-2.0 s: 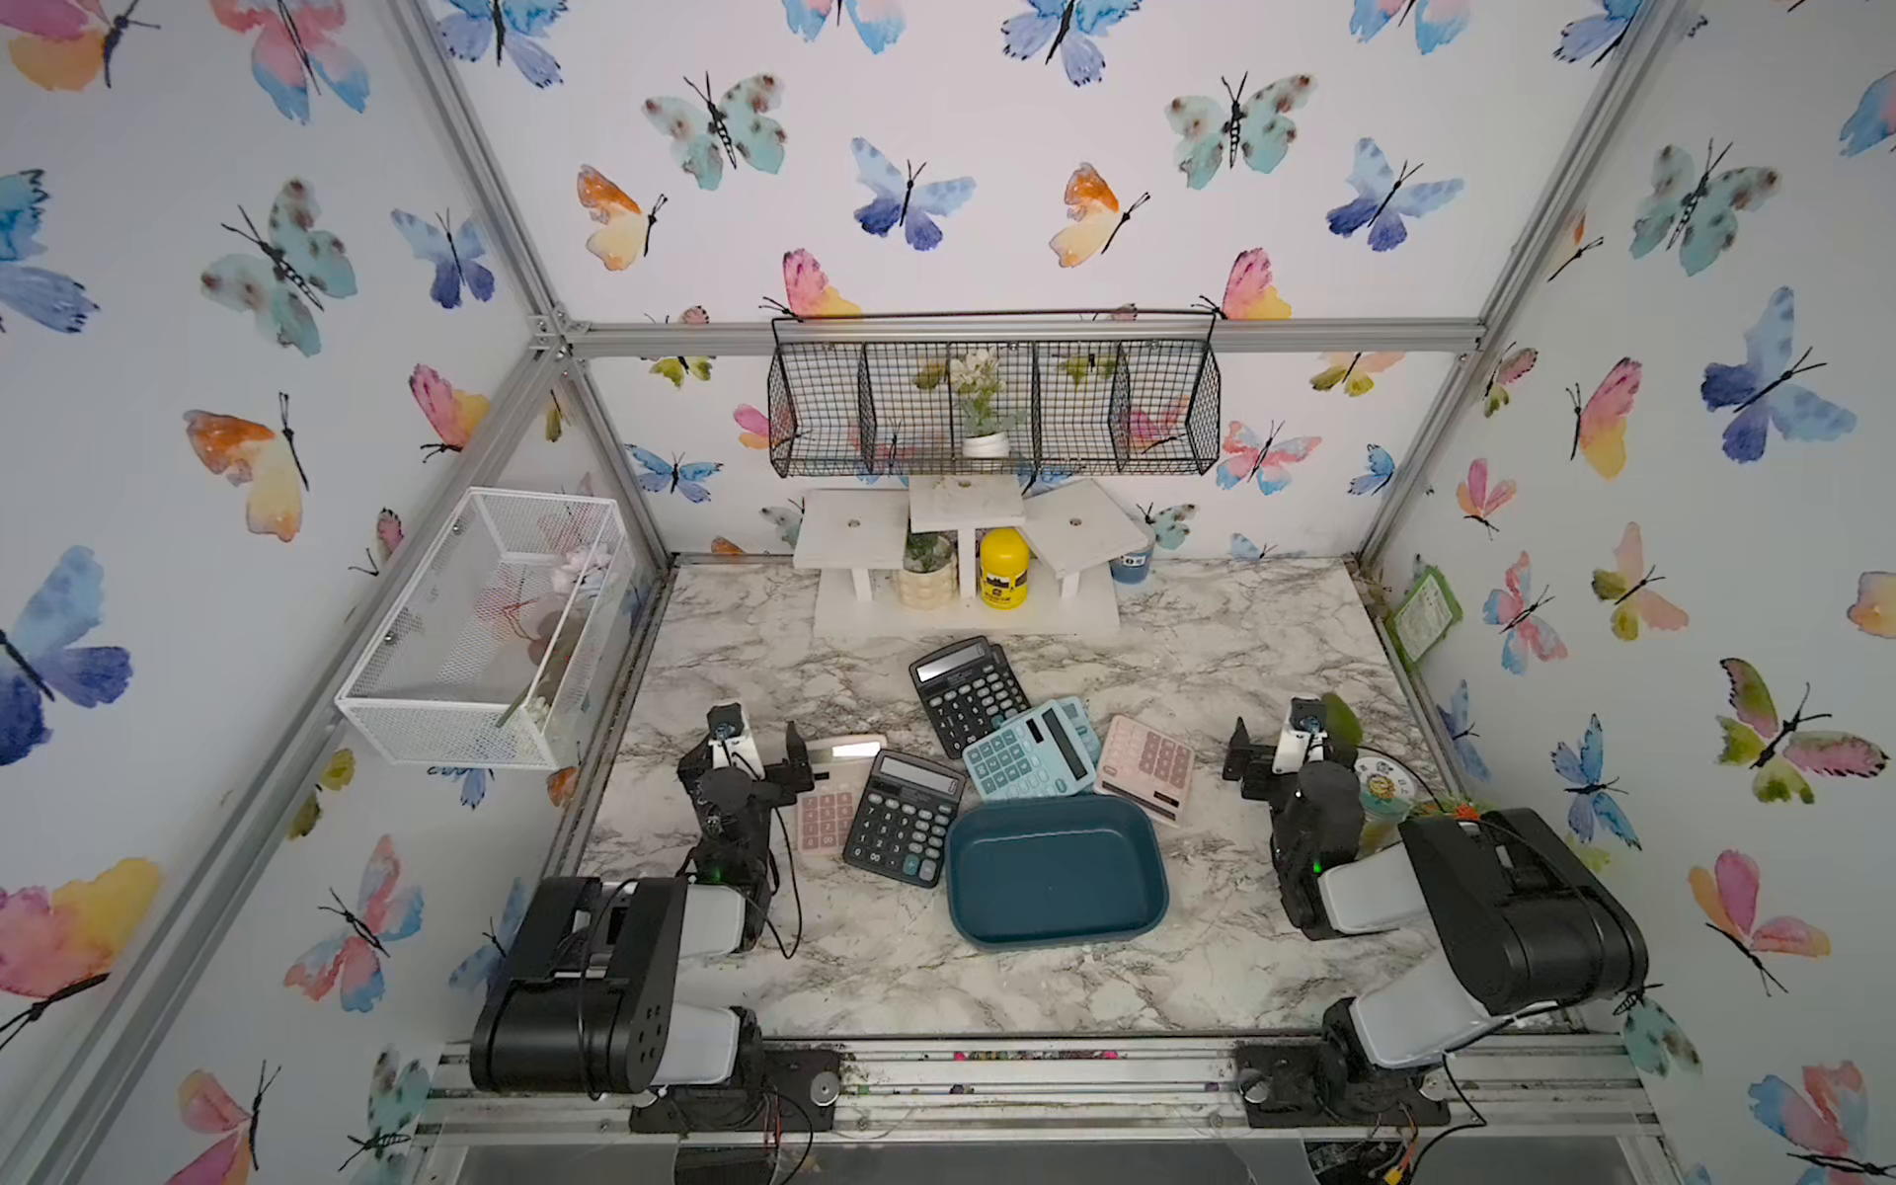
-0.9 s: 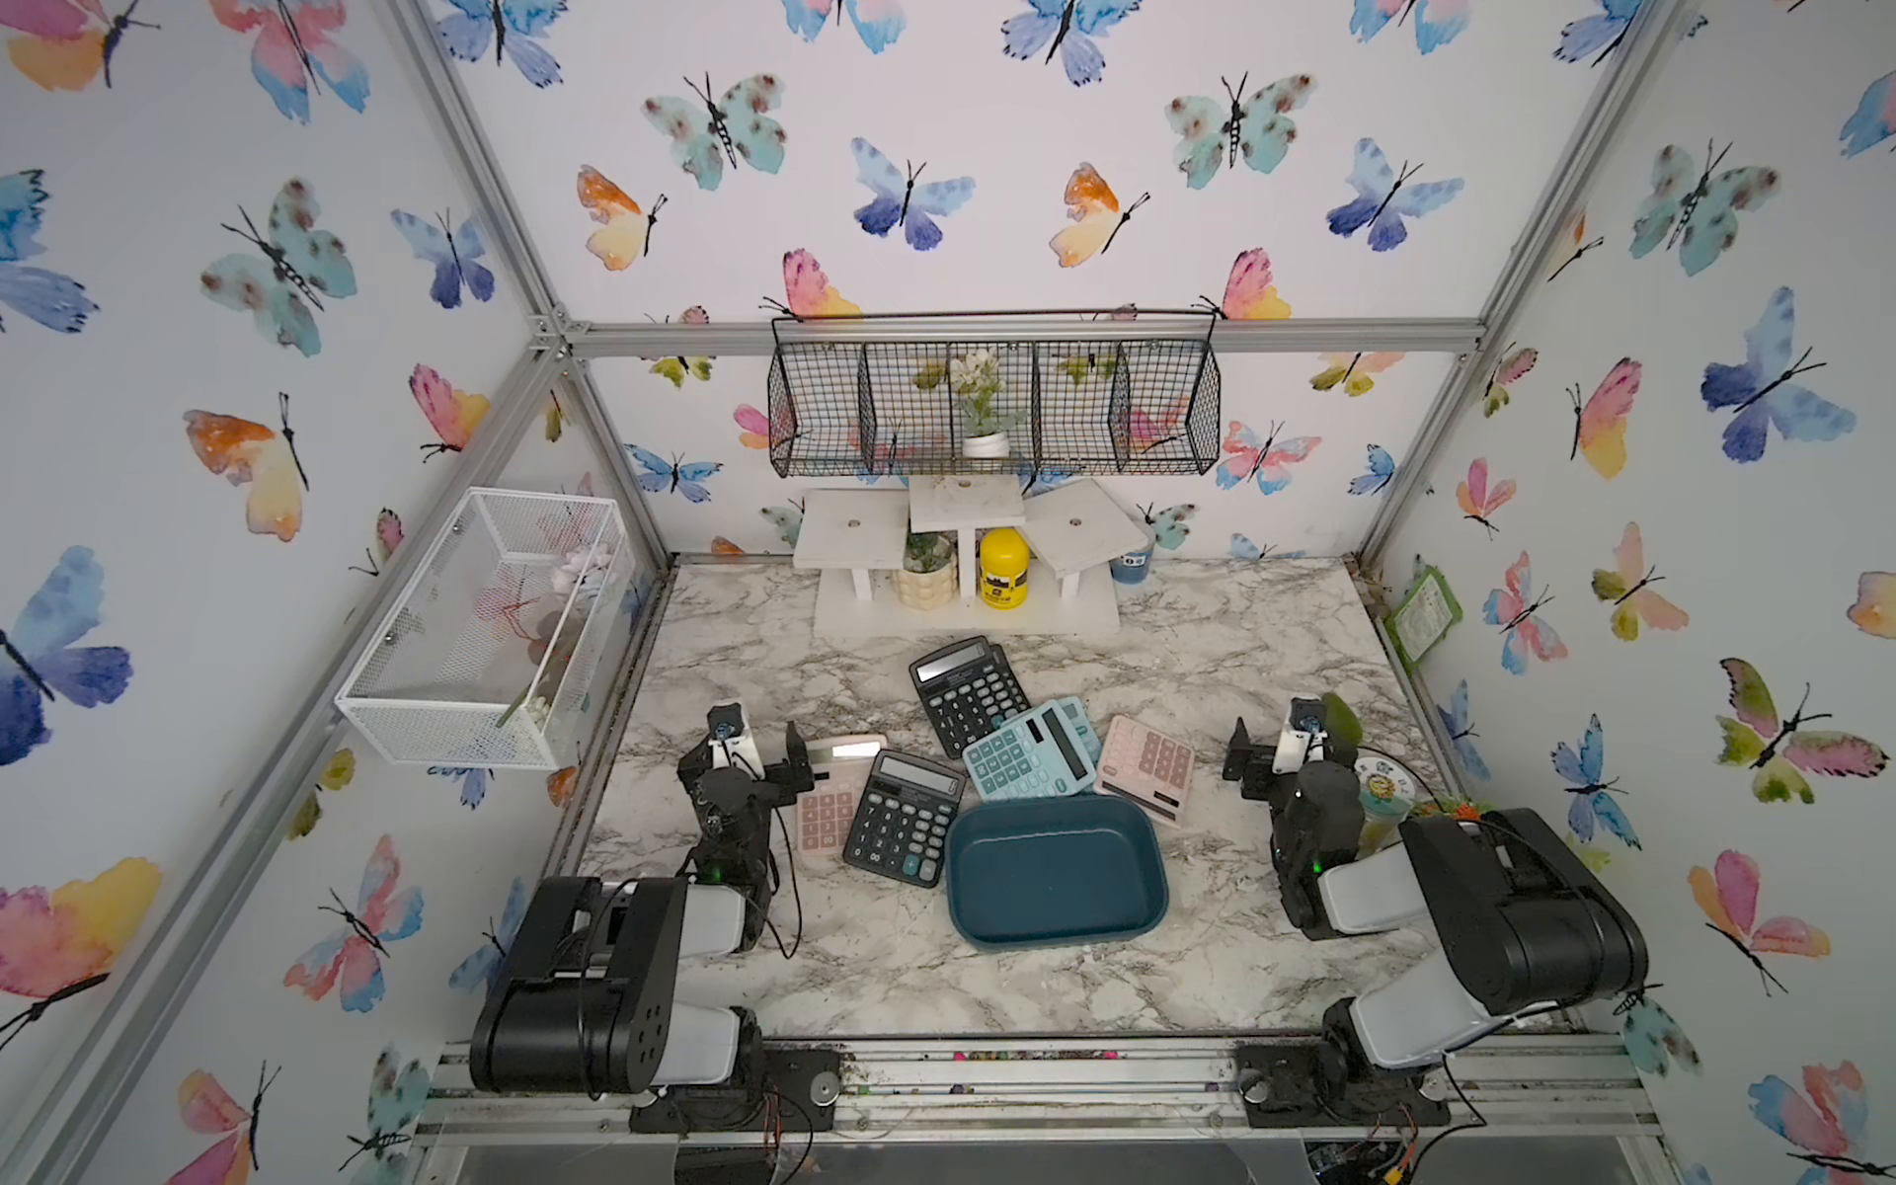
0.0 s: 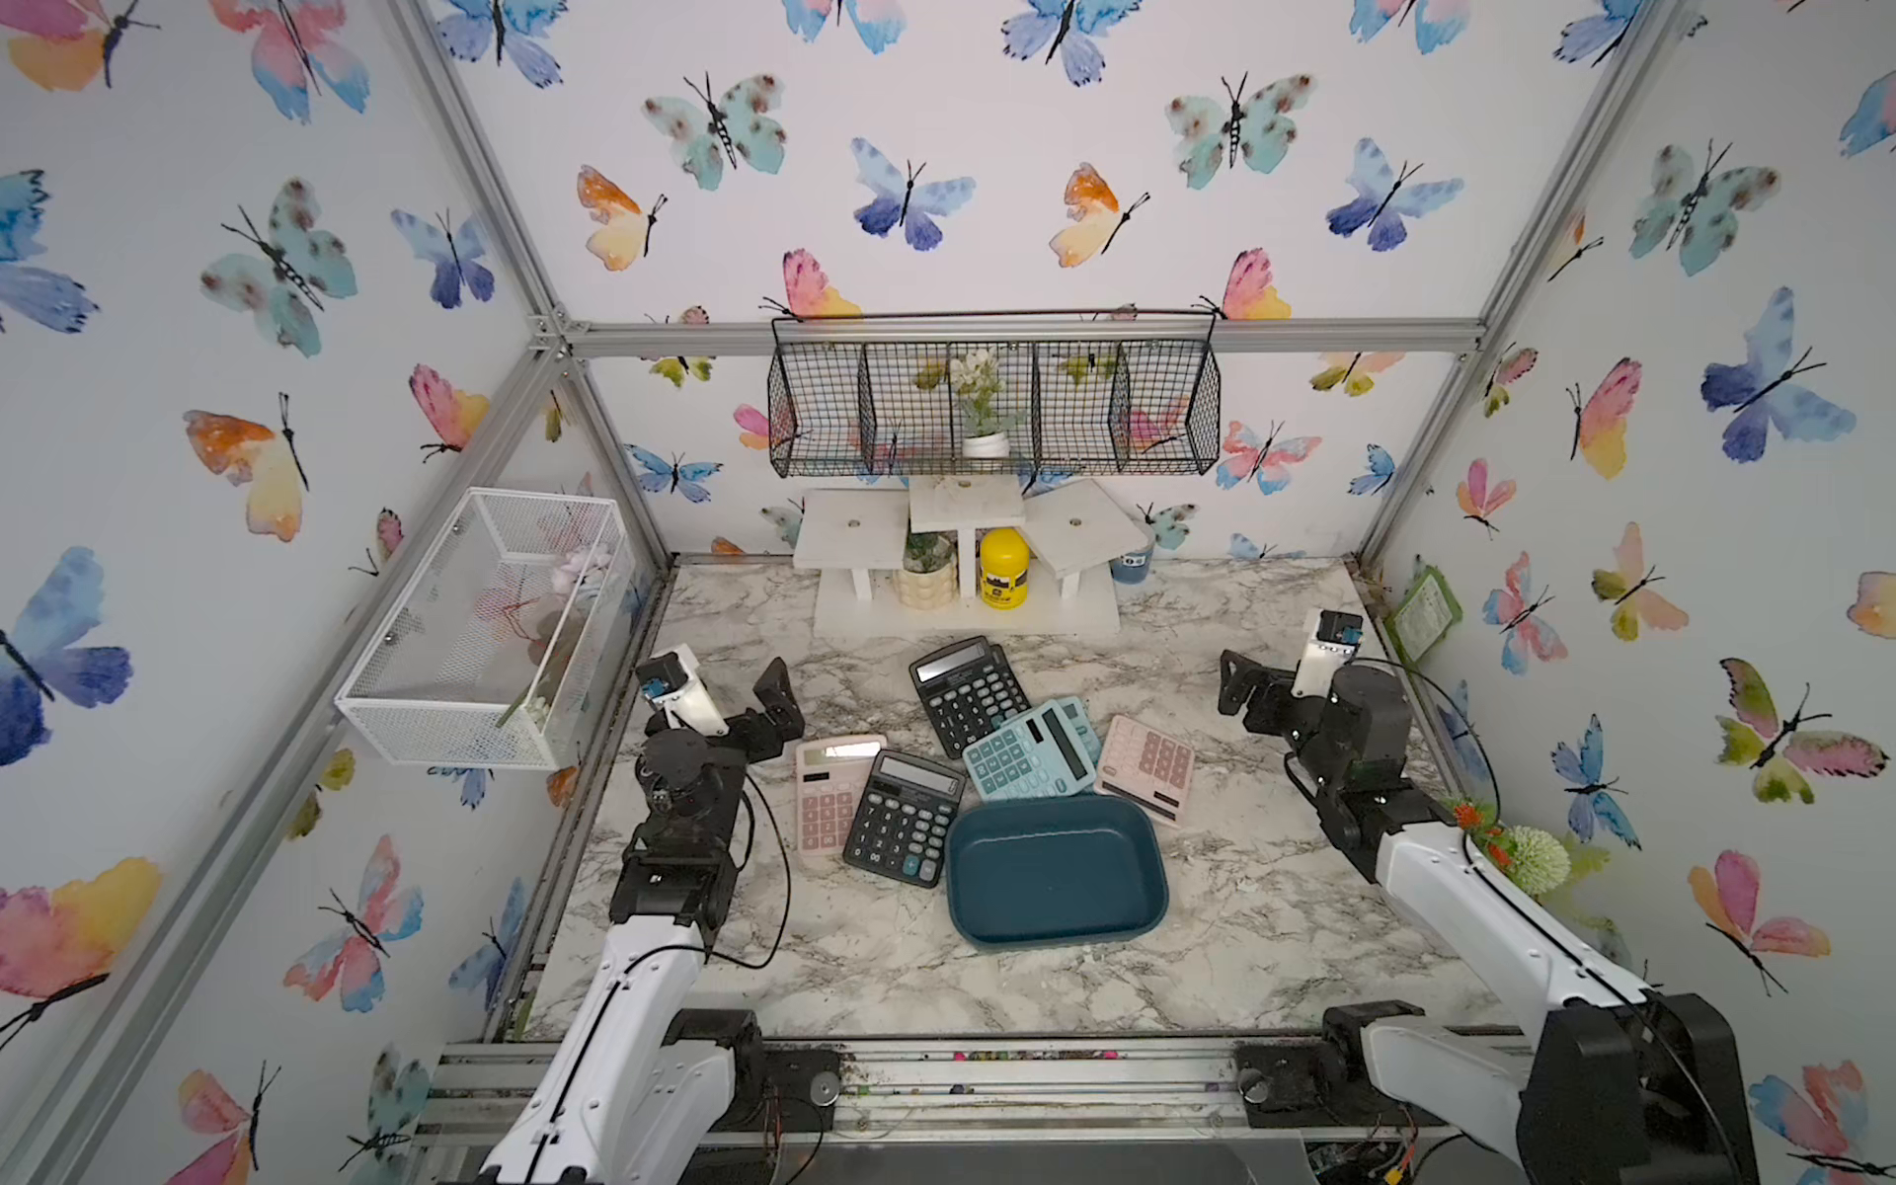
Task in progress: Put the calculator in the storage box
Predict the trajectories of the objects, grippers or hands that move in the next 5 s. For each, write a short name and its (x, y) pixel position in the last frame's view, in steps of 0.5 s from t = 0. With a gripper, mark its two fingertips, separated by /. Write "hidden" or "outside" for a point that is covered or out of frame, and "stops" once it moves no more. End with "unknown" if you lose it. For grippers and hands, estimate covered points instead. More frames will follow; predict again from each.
light blue calculator: (1025, 758) (1025, 758) (1025, 758) (1025, 758) (1025, 759) (1025, 761) (1042, 760) (1070, 759) (1093, 820) (1099, 854) (1084, 858)
robot's left gripper: (706, 684)/(783, 662) (794, 716)/(853, 714) (811, 737)/(854, 727) (821, 741)/(861, 732) (842, 749)/(884, 743) (840, 749)/(883, 742) (839, 748)/(882, 742) (829, 752)/(876, 742) stops
robot's right gripper: (1232, 653)/(1301, 665) (1191, 681)/(1247, 687) (1140, 699)/(1169, 699) (1062, 723)/(1085, 718) (1051, 735)/(1072, 731) (1056, 736)/(1063, 735) (1075, 712)/(1080, 711) (1114, 718)/(1119, 716) (1123, 799)/(1131, 797) (1109, 818)/(1115, 816) (1060, 828)/(1093, 814)

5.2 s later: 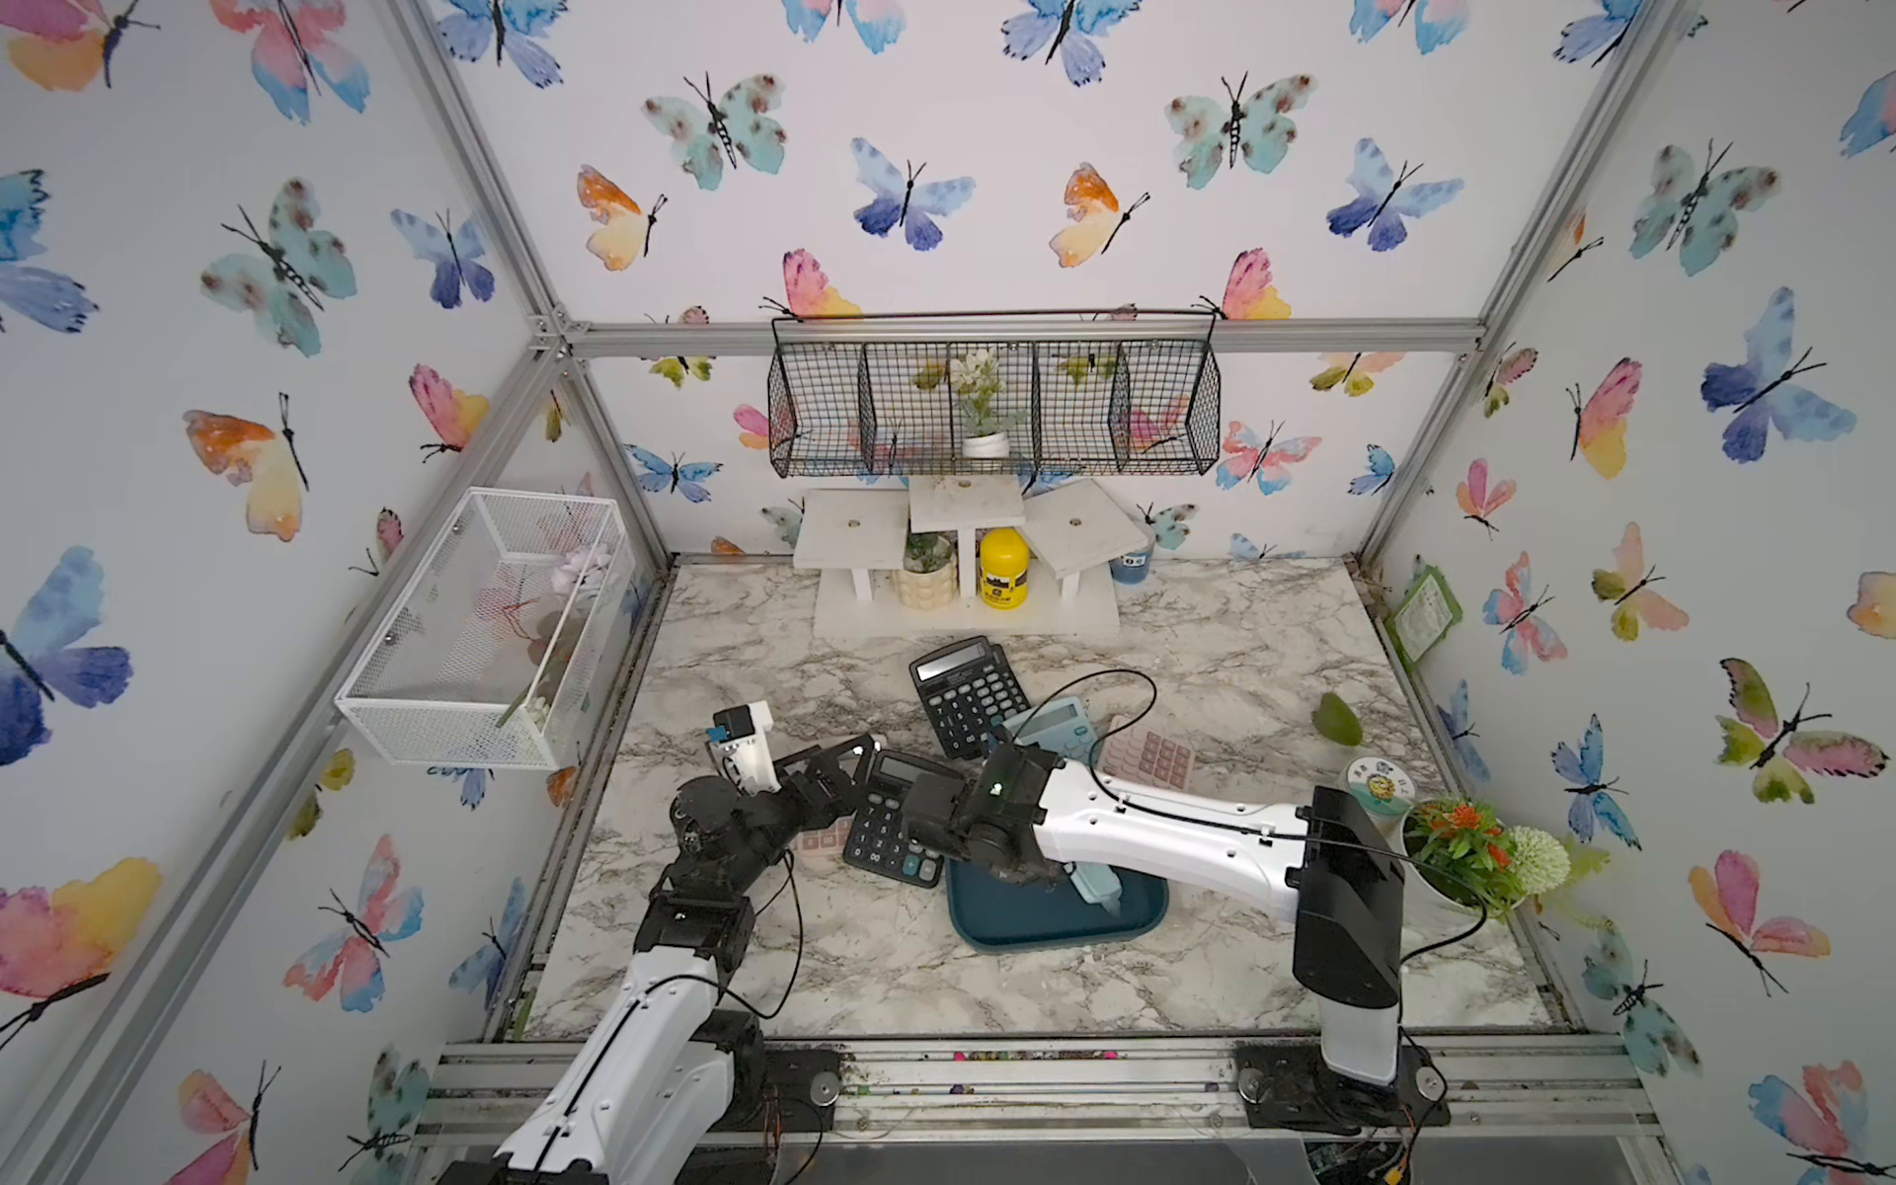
light blue calculator: (1075, 859) (1059, 876) (1050, 890) (1062, 889) (1080, 882) stops
robot's right gripper: (1043, 835)/(1077, 819) (1011, 845)/(1044, 829) (987, 859)/(1027, 838) (996, 878)/(1044, 852) (1027, 869)/(1078, 845) (970, 817)/(1022, 792) (938, 785)/(977, 757) (917, 746)/(943, 714) (911, 771)/(929, 739) (913, 769)/(915, 764) (916, 754)/(917, 750)

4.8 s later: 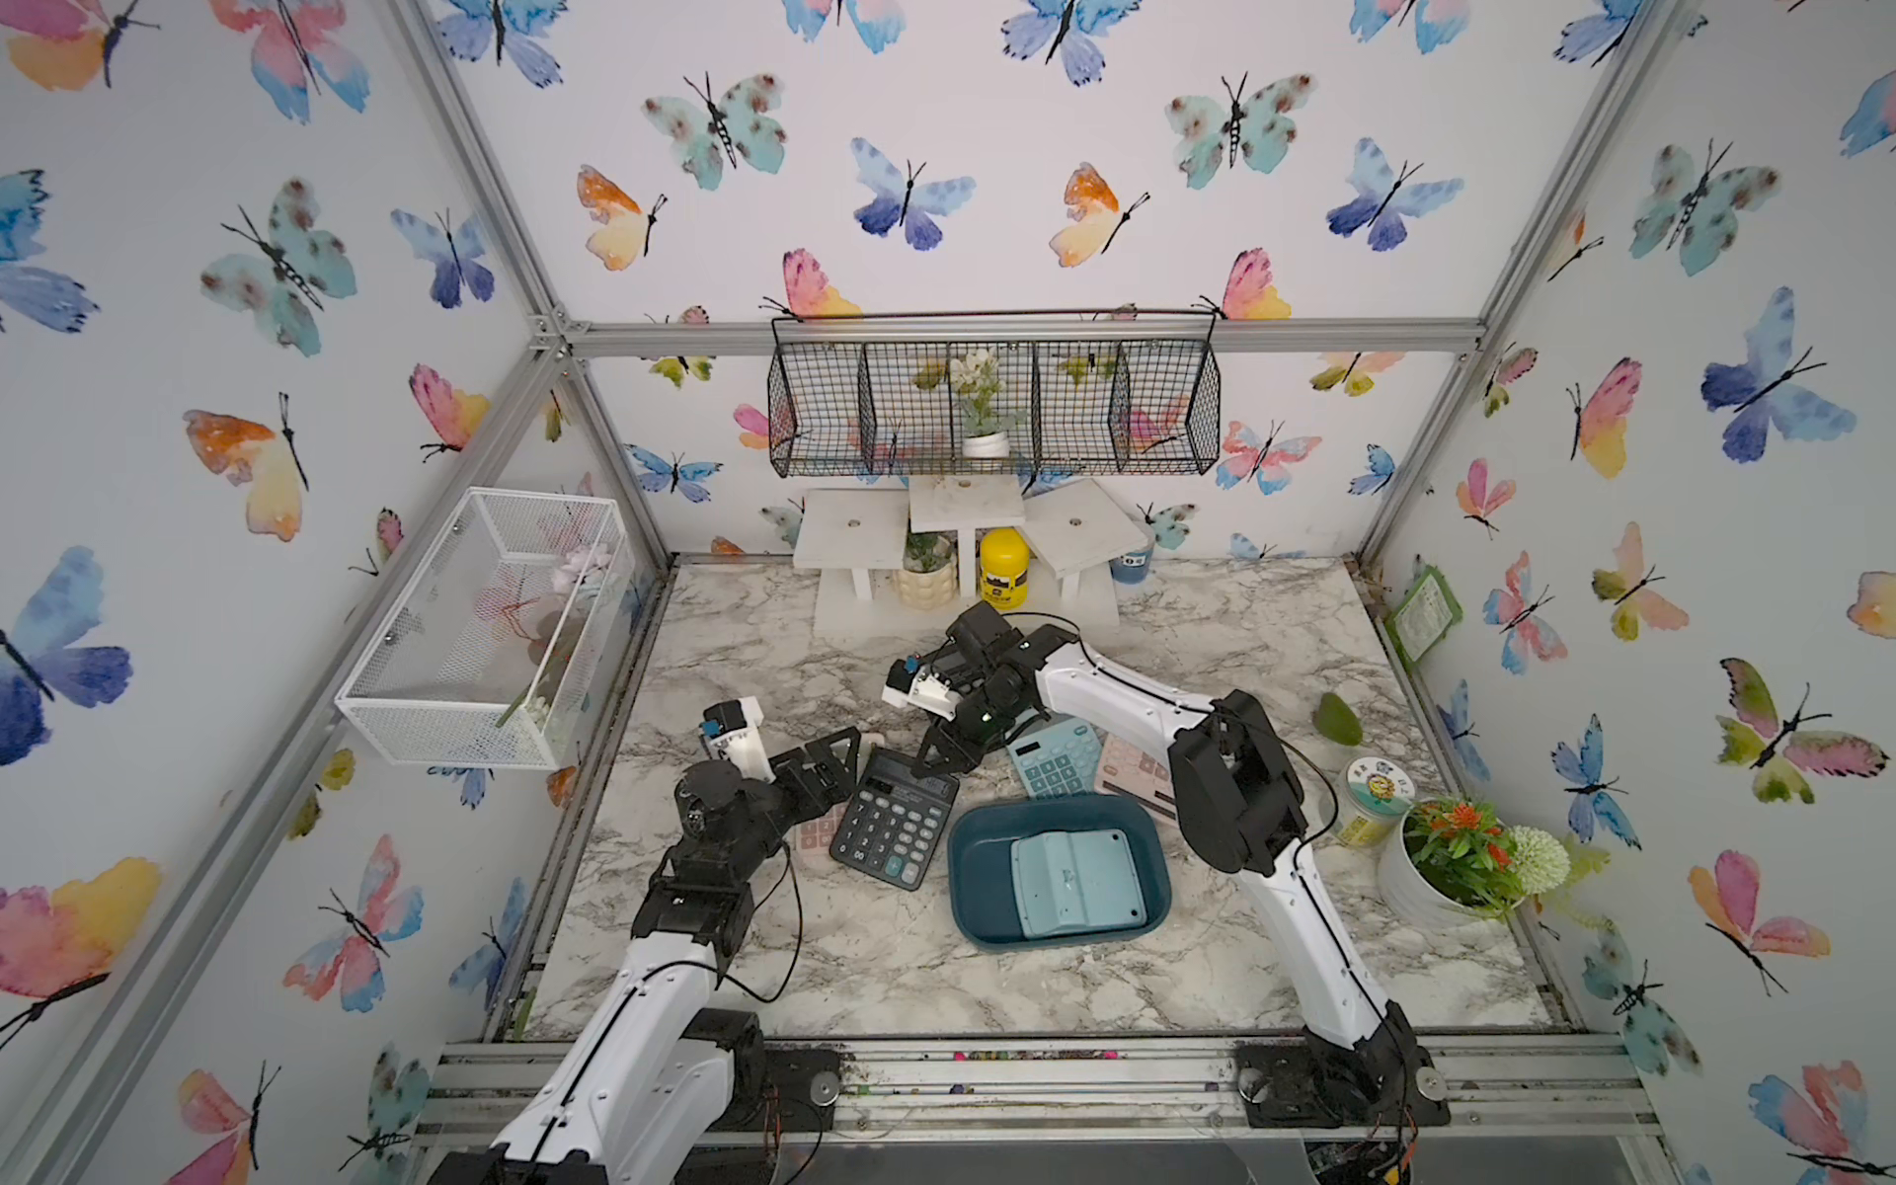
black calculator: (895, 818) (932, 776) (1004, 735) (1010, 738) (1004, 752) (1006, 752) (1007, 752) (1005, 750) (1006, 754) stops
robot's left gripper: (803, 753)/(858, 732) (825, 743)/(875, 732) (923, 738)/(959, 745) (960, 747)/(988, 760) (913, 730)/(963, 736) (978, 753)/(990, 758) (983, 759)/(987, 761) (986, 753)/(994, 758) (984, 772)/(996, 780) (987, 782)/(999, 789) (997, 783)/(1009, 790)
robot's right gripper: (912, 767)/(914, 763) (949, 724)/(951, 719) (1033, 694)/(1035, 690) (1033, 697)/(1035, 692) (1032, 702)/(1033, 699) (1029, 704)/(1030, 700) (1023, 709)/(1036, 680) (1056, 653)/(1106, 638) (1053, 681)/(1080, 721) (1059, 699)/(1071, 729) (1056, 719)/(1067, 741)

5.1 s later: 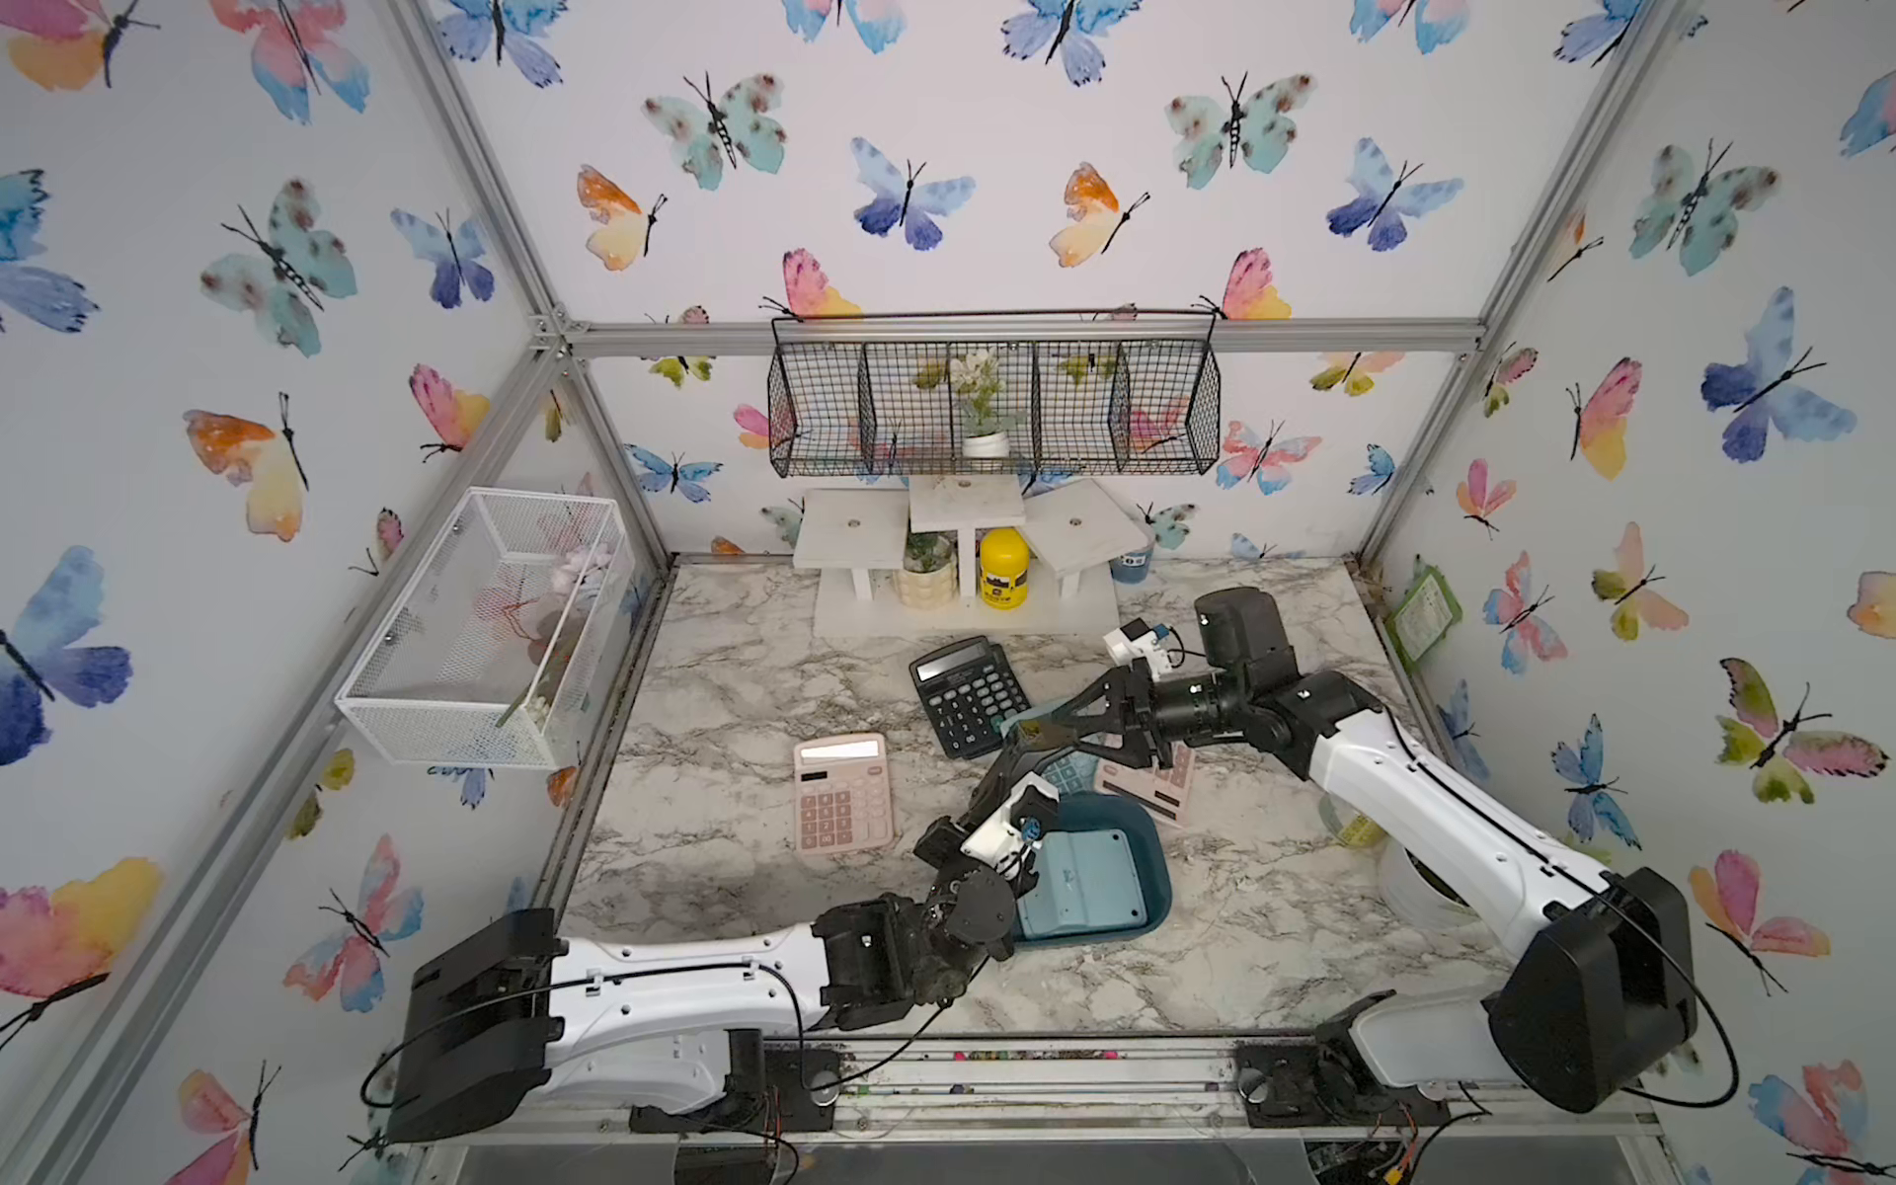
black calculator: (1010, 767) (1015, 756) (1026, 752) (1050, 780) (1044, 815) (1037, 850) (1033, 872) stops
robot's left gripper: (998, 782)/(1010, 790) (990, 775)/(1027, 800) (951, 758)/(1036, 808) (877, 737)/(964, 764) (869, 740)/(942, 745) (873, 751)/(945, 754) (872, 758)/(944, 761) (873, 759)/(945, 763) (876, 751)/(949, 750) (785, 764)/(856, 734) (785, 751)/(856, 726)
robot's right gripper: (1056, 722)/(1066, 741) (1054, 731)/(1056, 735) (1058, 716)/(1060, 720) (1093, 771)/(1095, 773) (1094, 820)/(1096, 822) (1064, 841)/(1066, 842) (1060, 857)/(1068, 863) (1062, 853)/(1087, 861) (1066, 845)/(1123, 849) (1066, 823)/(1123, 819) (1066, 827)/(1124, 821)

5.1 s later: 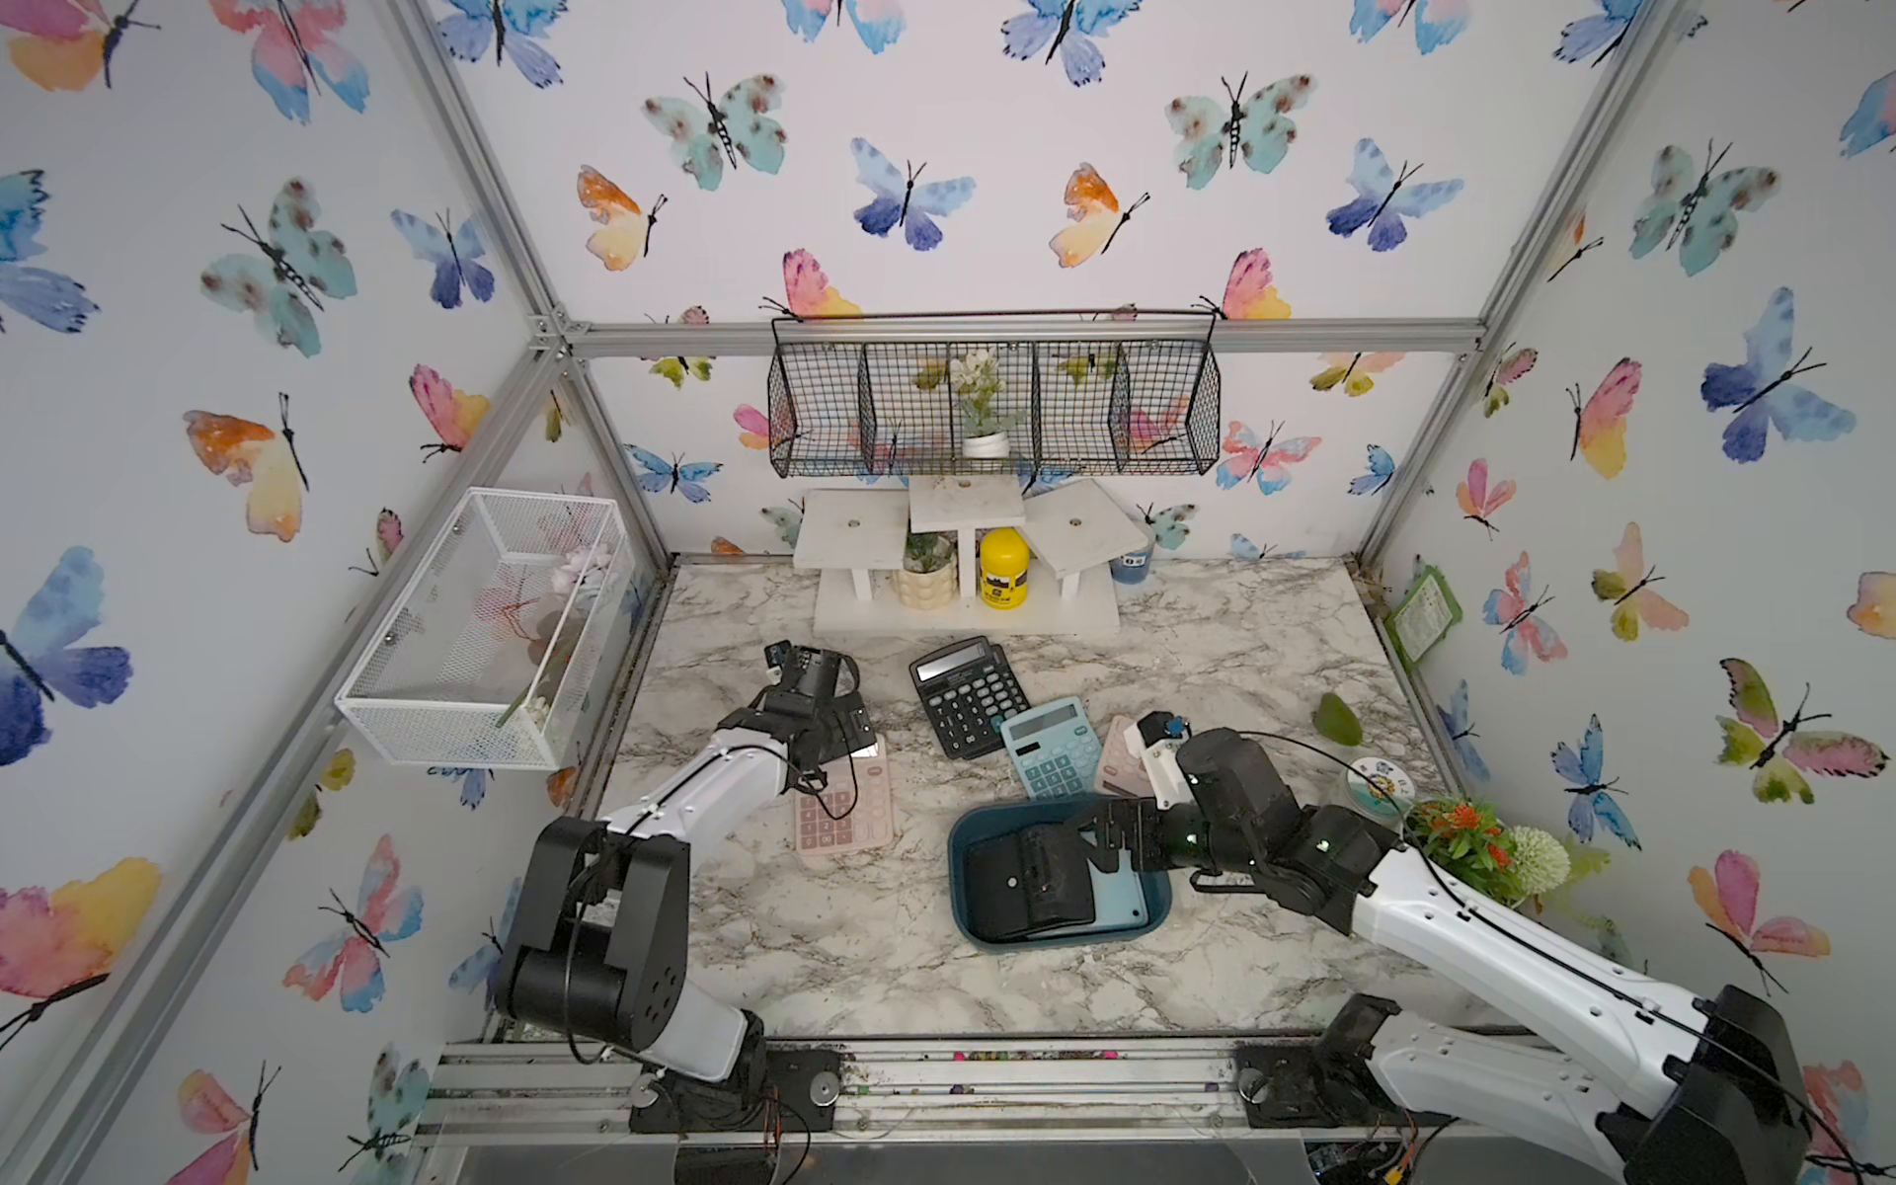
robot's left gripper: (782, 748)/(852, 722) (793, 793)/(854, 757) (808, 806)/(863, 768) (810, 771)/(830, 757) (798, 748)/(831, 726) (773, 782)/(812, 750) (818, 744)/(853, 718) (811, 726)/(851, 700) (778, 820)/(819, 786) (786, 864)/(825, 828) (791, 856)/(829, 821)
robot's right gripper: (1066, 828)/(1124, 822) (1039, 853)/(1087, 842) (959, 776)/(999, 764) (912, 752)/(945, 741) (870, 798)/(903, 783) (858, 842)/(888, 820) (864, 815)/(896, 791) (858, 744)/(890, 723) (865, 773)/(889, 751) (867, 779)/(879, 767) (872, 776)/(875, 772)

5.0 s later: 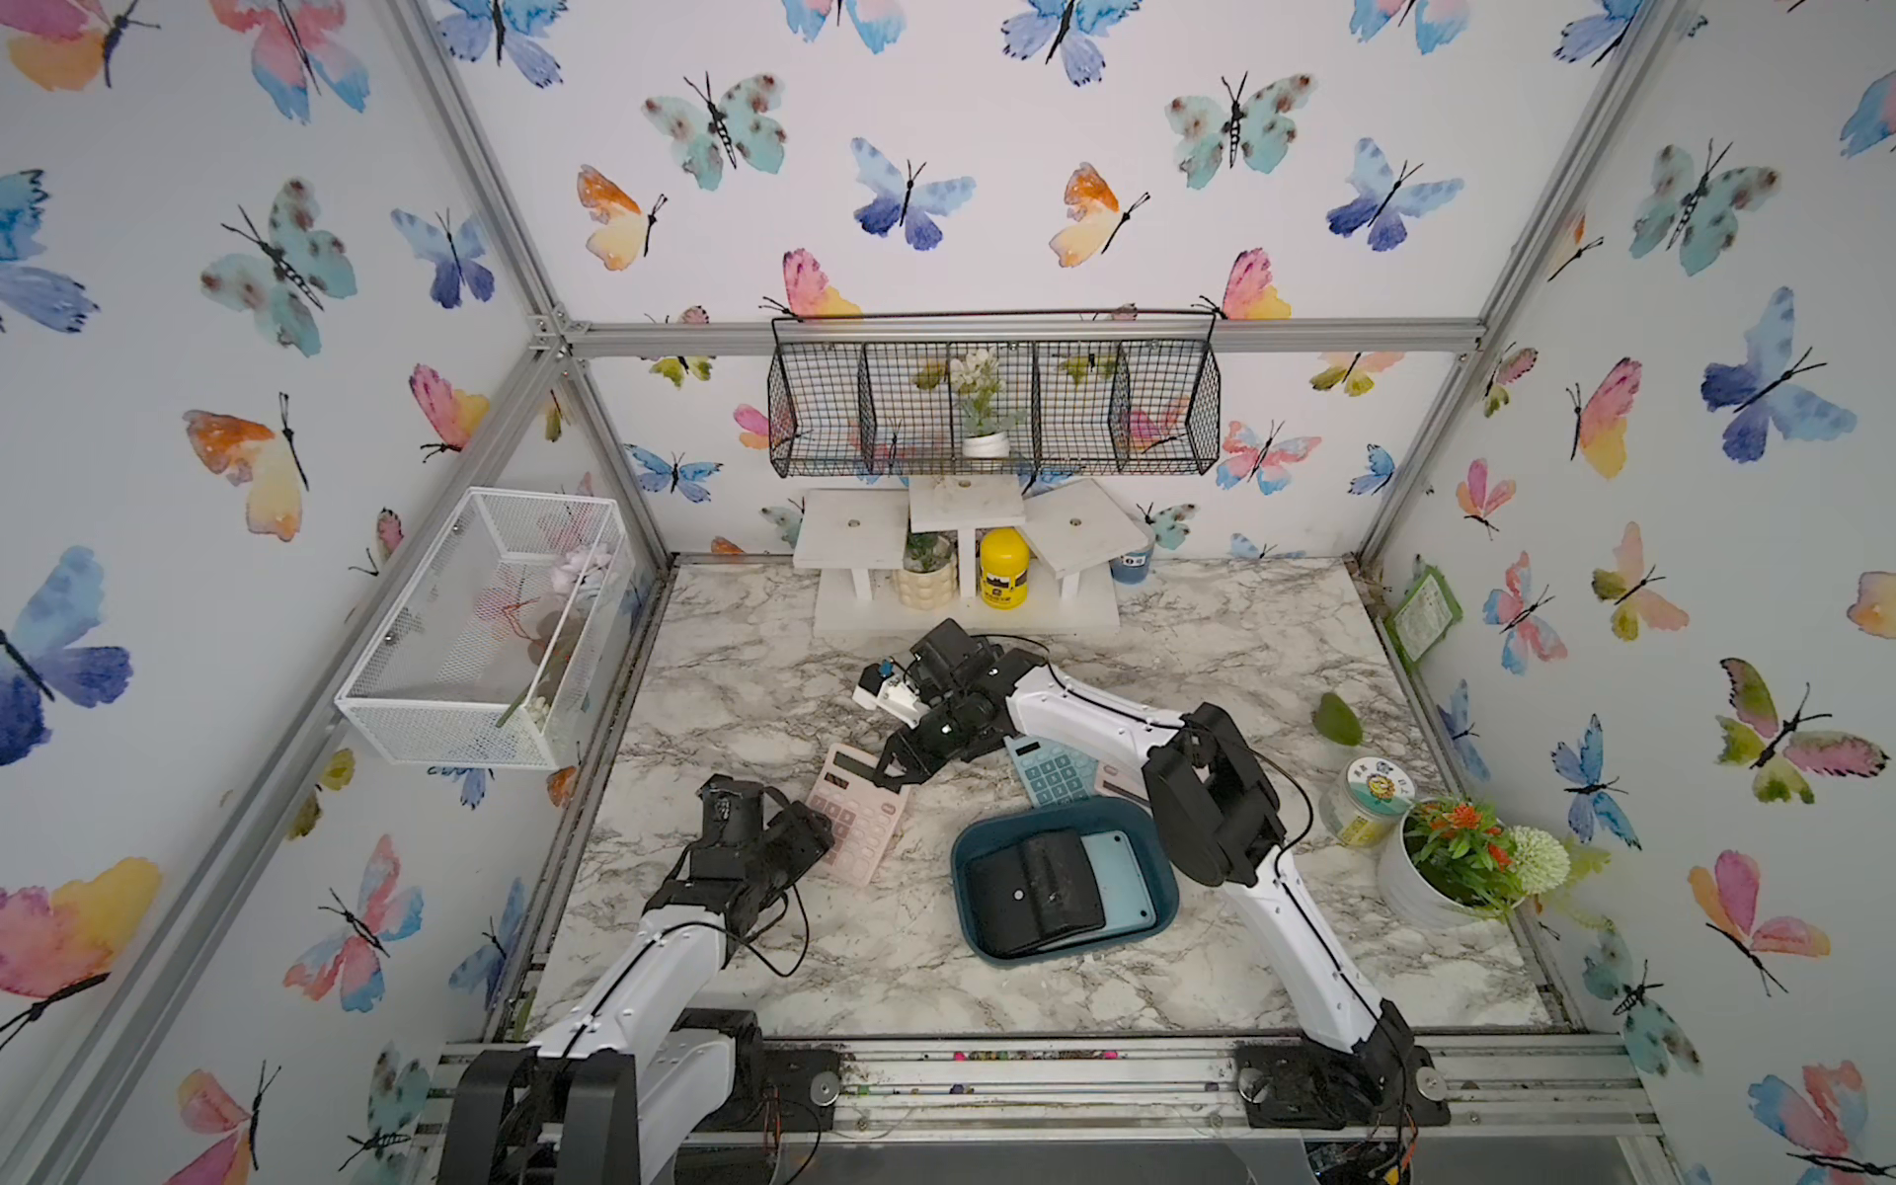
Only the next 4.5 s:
pink calculator: (850, 815) (865, 797) (921, 761) (1004, 789) (1086, 816) (1152, 838) hidden hidden hidden hidden
robot's left gripper: (791, 856)/(829, 821) (781, 800)/(820, 767) (779, 789)/(820, 755) (822, 787)/(867, 760) (848, 788)/(895, 764) stops
robot's right gripper: (872, 776)/(875, 772) (886, 760)/(890, 757) (952, 733)/(957, 730) (1075, 751)/(1082, 748) (1165, 801)/(1173, 799) (1188, 820)/(1197, 819) (1170, 841)/(1179, 840) (1145, 851)/(1165, 844) (1109, 856)/(1141, 846) (1071, 873)/(1104, 861)

